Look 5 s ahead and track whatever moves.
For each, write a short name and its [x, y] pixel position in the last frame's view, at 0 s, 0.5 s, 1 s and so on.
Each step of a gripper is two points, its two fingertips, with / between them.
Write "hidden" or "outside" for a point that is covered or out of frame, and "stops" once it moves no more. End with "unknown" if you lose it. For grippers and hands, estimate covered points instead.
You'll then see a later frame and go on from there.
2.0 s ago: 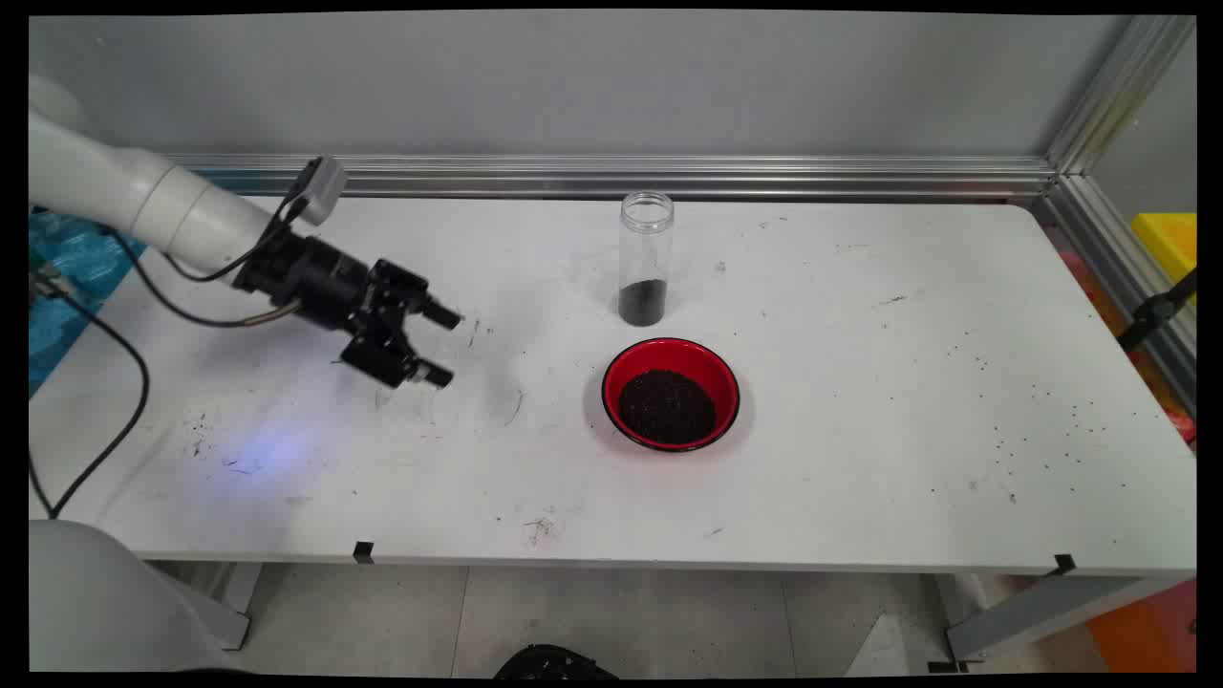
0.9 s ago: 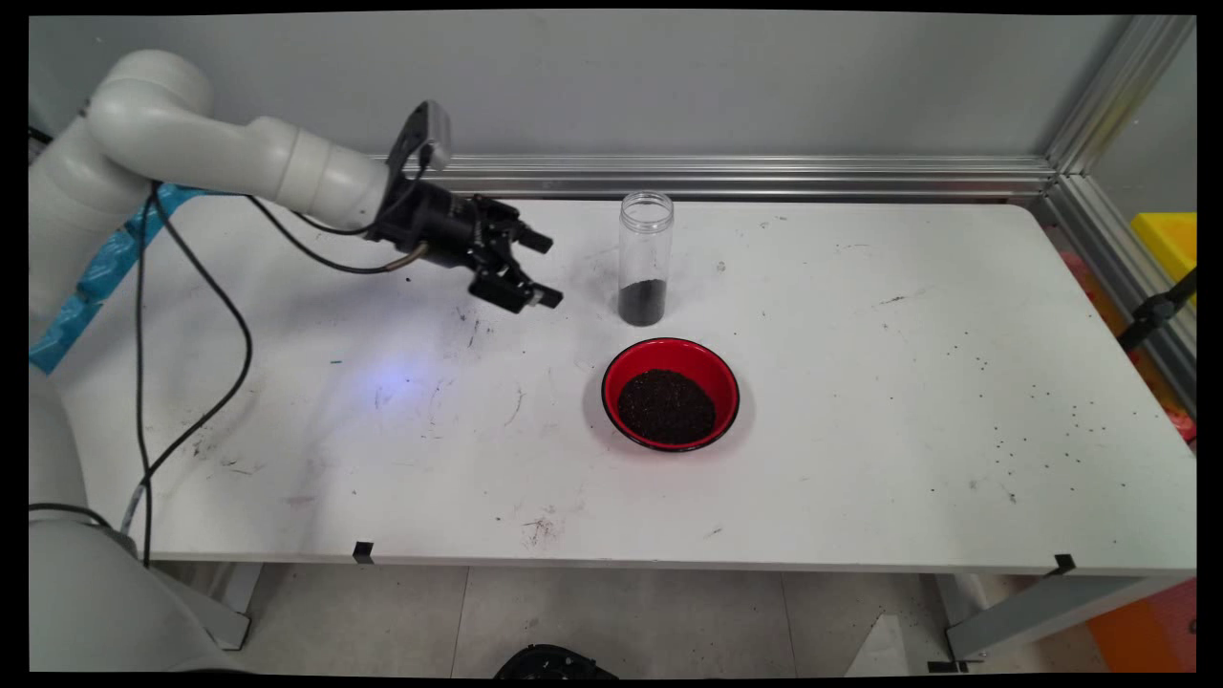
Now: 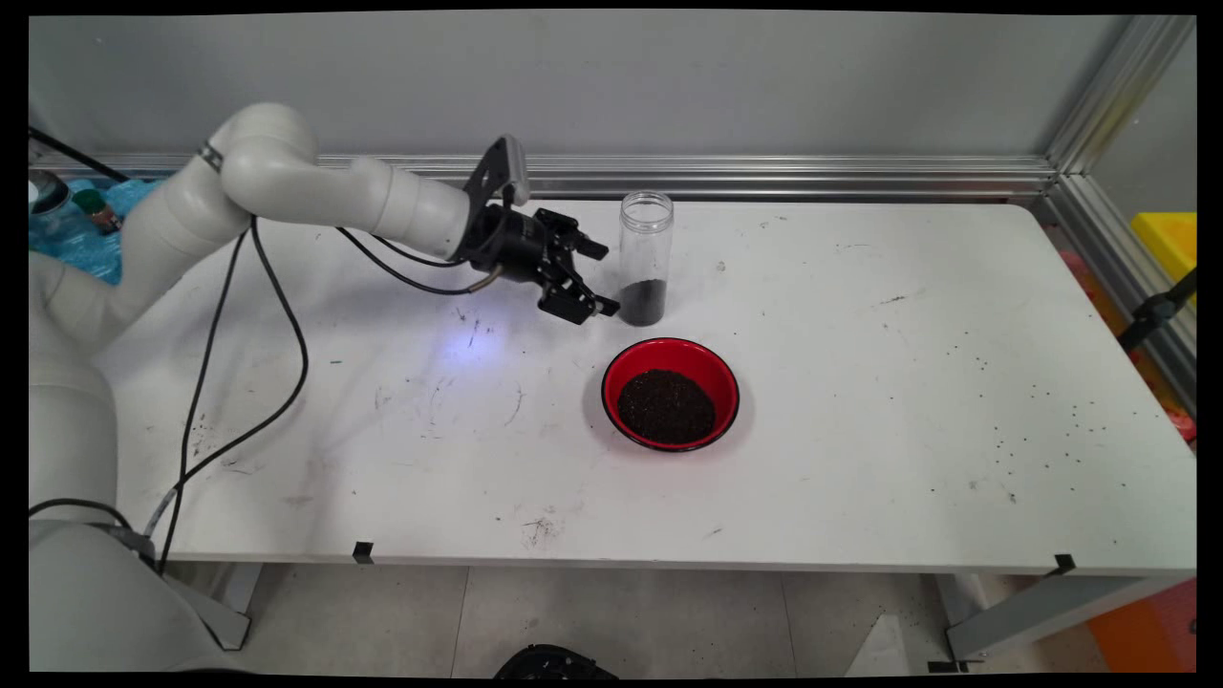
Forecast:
clear plastic jar: [644, 258] [644, 258] [644, 258] [644, 258] [644, 258] [646, 256] [639, 251] [627, 236] [614, 204] [610, 174] [616, 164]
black two-finger gripper: [617, 310]/[606, 252] [631, 320]/[622, 268] [638, 325]/[629, 275] [646, 325]/[637, 275] [654, 323]/[642, 273] [661, 316]/[653, 284] [654, 311]/[648, 281] [642, 300]/[637, 268] [629, 274]/[626, 240] [624, 245]/[623, 209] [626, 228]/[628, 186]

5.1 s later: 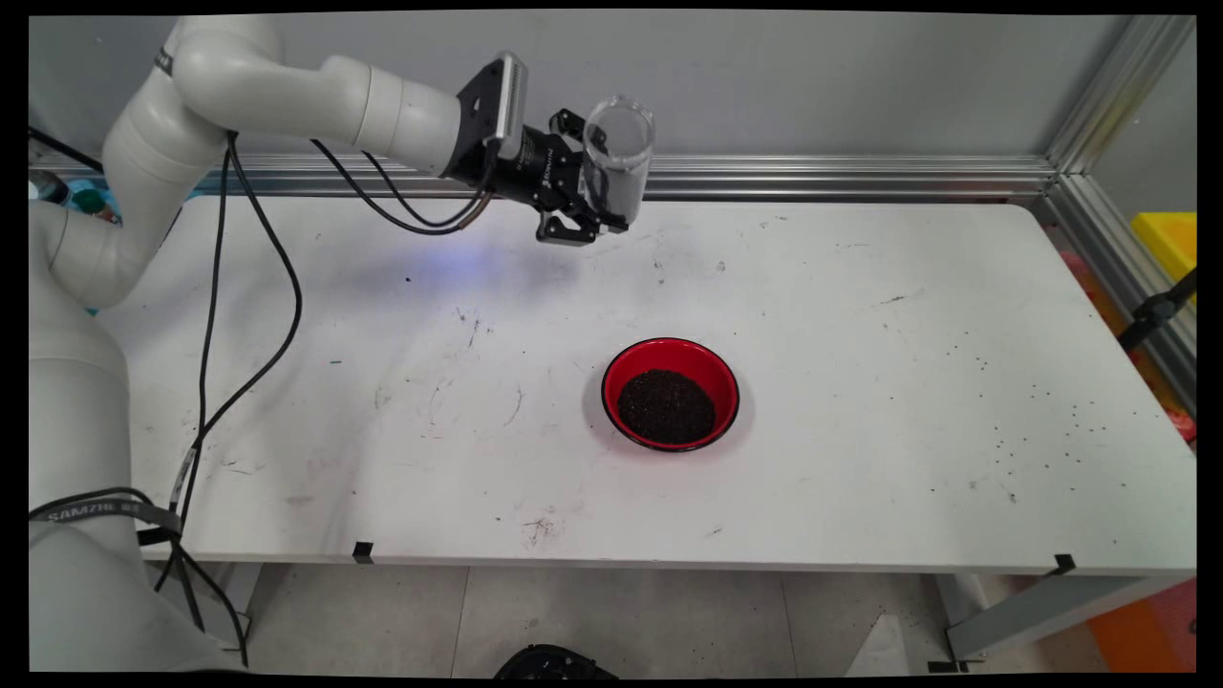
clear plastic jar: [617, 162] [628, 186] [639, 211] [654, 230] [666, 253] [681, 265] [688, 271] [687, 279] [686, 285] [689, 287] [697, 285]
black two-finger gripper: [627, 226]/[629, 183] [635, 233]/[643, 180] [652, 229]/[664, 180] [672, 224]/[686, 184] [688, 232]/[703, 199] [704, 232]/[719, 207] [712, 231]/[728, 213] [715, 236]/[730, 222] [717, 239]/[730, 229] [721, 240]/[736, 231] [728, 235]/[743, 227]

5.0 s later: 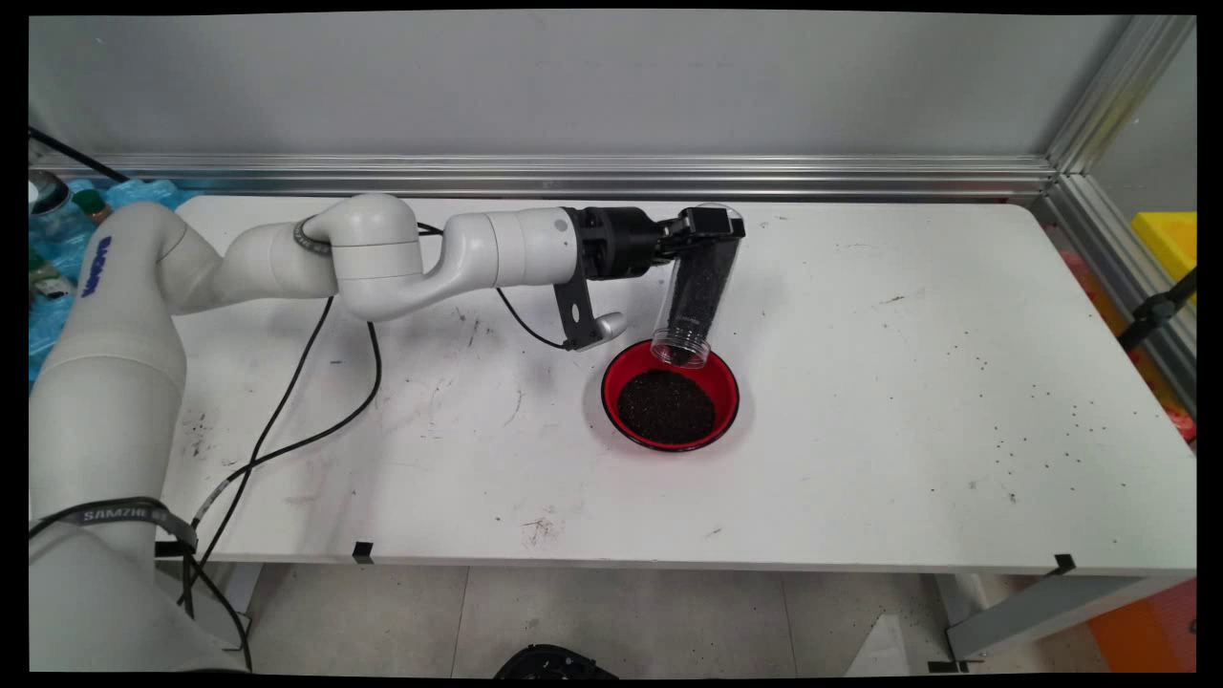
black two-finger gripper: [728, 235]/[743, 227] [732, 230]/[747, 225] [732, 226]/[747, 223] [733, 222]/[748, 222] [737, 223]/[753, 224] [741, 225]/[758, 228] [743, 229]/[761, 235] [745, 230]/[763, 238] [750, 225]/[769, 237] [756, 221]/[775, 235] [761, 218]/[782, 234]

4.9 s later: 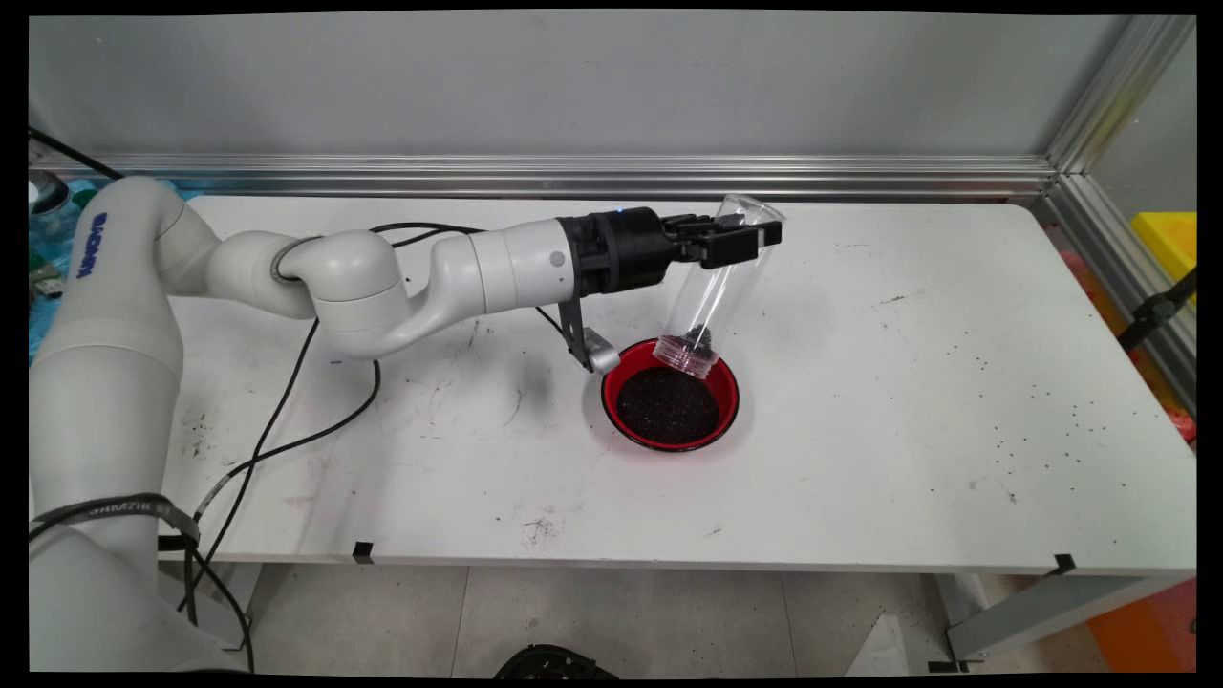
clear plastic jar: [719, 283] [719, 288] [717, 296] [709, 300] [701, 307] [697, 303] [694, 298] [695, 272] [687, 247] [666, 223] [620, 219]
black two-finger gripper: [761, 218]/[782, 233] [764, 221]/[785, 240] [761, 229]/[782, 247] [752, 236]/[769, 247] [736, 249]/[753, 250] [721, 260]/[742, 244] [707, 271]/[732, 237] [701, 267]/[723, 219] [689, 264]/[709, 208] [668, 264]/[679, 207] [627, 274]/[630, 222]

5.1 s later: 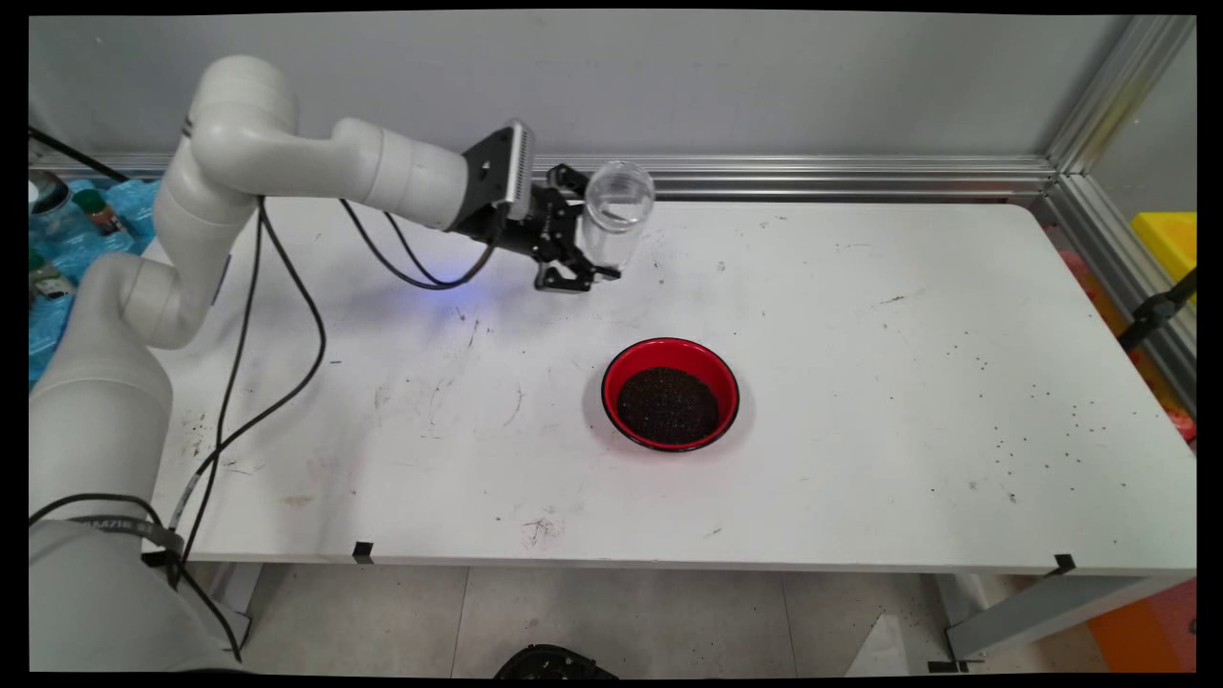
clear plastic jar: [613, 218] [602, 213] [590, 209] [580, 205] [594, 217] [609, 229] [623, 240] [637, 248] [648, 253] stops
black two-finger gripper: [621, 275]/[623, 224] [617, 275]/[613, 231] [613, 275]/[603, 238] [610, 276]/[595, 245] [618, 286]/[605, 254] [626, 297]/[615, 262] [635, 307]/[625, 271] [650, 312]/[639, 278] [661, 316]/[652, 281] [662, 322]/[652, 286] [663, 328]/[652, 290]

